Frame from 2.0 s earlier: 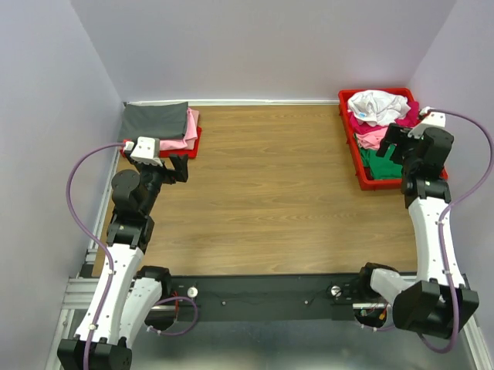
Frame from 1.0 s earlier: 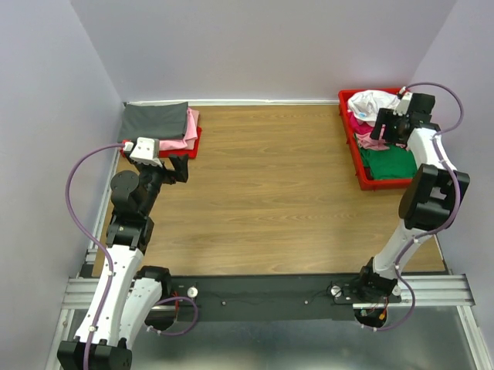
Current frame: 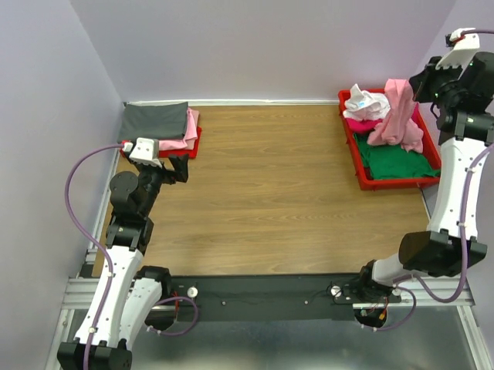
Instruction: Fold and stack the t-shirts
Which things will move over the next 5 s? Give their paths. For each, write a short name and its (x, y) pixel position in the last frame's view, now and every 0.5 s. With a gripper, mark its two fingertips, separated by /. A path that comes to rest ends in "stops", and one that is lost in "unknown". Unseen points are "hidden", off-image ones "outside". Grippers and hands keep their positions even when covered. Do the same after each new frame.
pink t-shirt: (398, 120) (377, 119) (348, 129) (284, 148) (259, 204) (259, 204) (259, 204) (259, 204) (261, 204) (294, 178) (292, 185)
robot's left gripper: (158, 149)/(187, 152) (158, 149)/(187, 152) (158, 149)/(187, 152) (156, 149)/(186, 153) (164, 148)/(192, 155) (211, 164)/(231, 176) (243, 202)/(261, 209) (243, 225)/(263, 230) (257, 223)/(257, 223) (292, 98)/(292, 98) (307, 123)/(307, 123)
robot's right gripper: (410, 78)/(410, 78) (390, 63)/(390, 63) (351, 56)/(351, 56) (326, 46)/(326, 46) (287, 139)/(297, 130) (316, 186)/(333, 172) (328, 191)/(347, 179) (328, 191)/(347, 179) (328, 191)/(347, 179) (331, 189)/(351, 179) (327, 193)/(344, 178)

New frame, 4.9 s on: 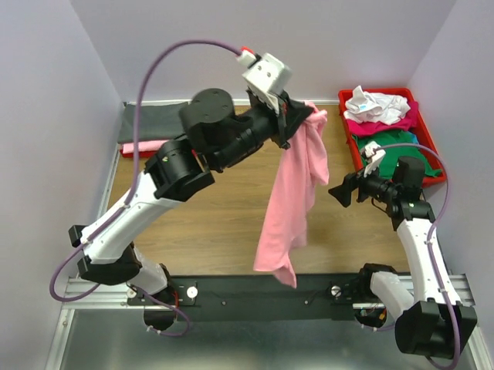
pink t-shirt: (294, 191) (287, 170) (294, 176) (279, 181) (261, 177) (275, 173) (313, 154) (325, 150) (304, 143) (305, 118) (279, 163)
robot's left gripper: (309, 105)/(309, 105) (304, 129)/(304, 129) (309, 125)/(309, 125) (277, 125)/(277, 125) (273, 132)/(273, 132) (278, 133)/(278, 133) (279, 138)/(279, 138) (285, 133)/(285, 133) (251, 117)/(251, 117) (233, 80)/(233, 80) (215, 115)/(215, 115)
robot's right gripper: (329, 190)/(348, 176) (323, 212)/(327, 190) (311, 189)/(314, 183) (333, 153)/(333, 153) (297, 203)/(302, 180) (297, 183)/(297, 183) (366, 94)/(366, 94) (418, 51)/(418, 51) (364, 65)/(364, 65) (371, 39)/(371, 39) (397, 50)/(397, 50)

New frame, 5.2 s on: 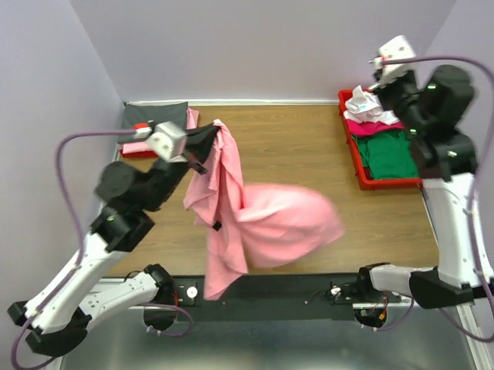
pink t-shirt: (253, 216) (211, 222) (212, 220) (212, 218) (212, 218) (214, 214) (238, 173) (273, 139) (283, 171) (278, 197) (277, 195)
robot's left gripper: (222, 123)/(222, 123) (231, 170)/(231, 170) (212, 132)/(231, 133) (203, 171)/(219, 172) (204, 184)/(220, 185) (212, 179)/(212, 179) (210, 140)/(210, 140) (211, 122)/(211, 122) (230, 120)/(230, 120) (213, 141)/(232, 143) (231, 231)/(247, 233)
robot's right gripper: (377, 73)/(377, 73) (308, 153)/(313, 148) (281, 192)/(287, 177) (263, 182)/(271, 173) (251, 183)/(259, 177) (255, 180)/(255, 180) (269, 138)/(269, 138) (338, 94)/(338, 94) (320, 106)/(320, 106) (307, 177)/(318, 152) (333, 239)/(336, 215)

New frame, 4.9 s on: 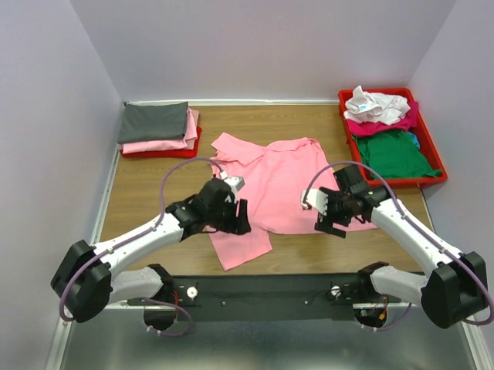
pink t-shirt: (277, 195) (277, 195) (277, 195) (277, 195) (277, 195) (277, 195) (277, 187) (275, 145) (275, 111) (271, 164) (274, 209)
robot's left gripper: (235, 225)/(251, 228) (226, 224)/(244, 224) (211, 230)/(232, 223) (210, 226)/(231, 217) (215, 250)/(235, 244) (222, 269)/(231, 266) (224, 264)/(224, 264) (224, 189)/(224, 189) (182, 28)/(182, 28) (210, 159)/(210, 159) (214, 234)/(214, 234)
robot's right gripper: (328, 231)/(331, 206) (338, 236)/(342, 213) (344, 239)/(349, 219) (344, 237)/(348, 223) (344, 237)/(348, 224) (342, 236)/(346, 224) (342, 226)/(342, 226) (345, 157)/(345, 157) (374, 38)/(374, 38) (360, 144)/(360, 144) (354, 214)/(354, 214)

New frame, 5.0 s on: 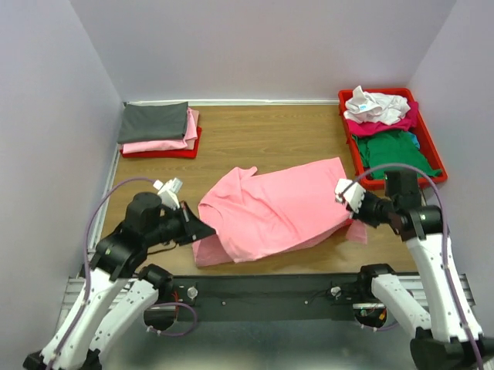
pink t-shirt: (274, 212) (274, 125) (259, 114) (278, 203) (274, 140) (270, 145) (272, 182) (275, 219) (274, 229) (273, 233) (272, 235)
robot's left gripper: (215, 229)/(215, 229) (210, 39)/(210, 39) (139, 99)/(139, 99) (200, 201)/(200, 201) (197, 55)/(197, 55) (79, 117)/(79, 117) (193, 231)/(193, 231) (209, 267)/(209, 267) (206, 233)/(214, 236) (235, 156)/(247, 157) (241, 155)/(247, 156)
robot's right gripper: (354, 210)/(354, 210) (362, 83)/(362, 83) (407, 95)/(407, 95) (362, 185)/(362, 185) (360, 86)/(360, 86) (422, 86)/(422, 86) (356, 215)/(356, 215) (357, 228)/(357, 228) (353, 236)/(358, 209) (332, 208)/(345, 195) (328, 196)/(343, 187)

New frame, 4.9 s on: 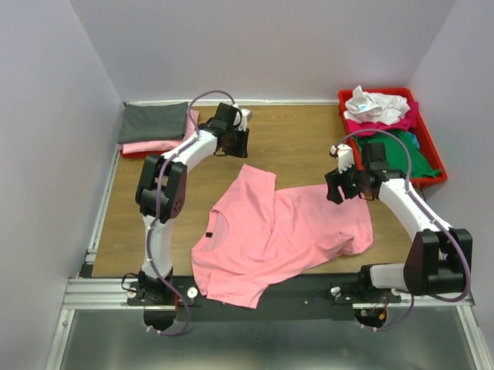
pink t-shirt: (272, 235) (272, 235) (272, 235) (272, 235) (269, 234) (261, 230) (254, 228) stops
robot's left gripper: (242, 154)/(247, 155) (241, 158)/(246, 159) (242, 164)/(247, 165) (246, 166)/(246, 166) (213, 174)/(213, 174) (187, 173)/(187, 173) (174, 181)/(174, 181) stops
robot's right gripper: (328, 197)/(343, 187) (328, 195)/(343, 185) (328, 196)/(343, 186) (328, 195)/(343, 186) (327, 197)/(341, 187) (328, 187)/(342, 179) (330, 170)/(342, 163) (329, 166)/(336, 162) (326, 164)/(334, 160) (324, 161)/(331, 158) (327, 160)/(327, 160)

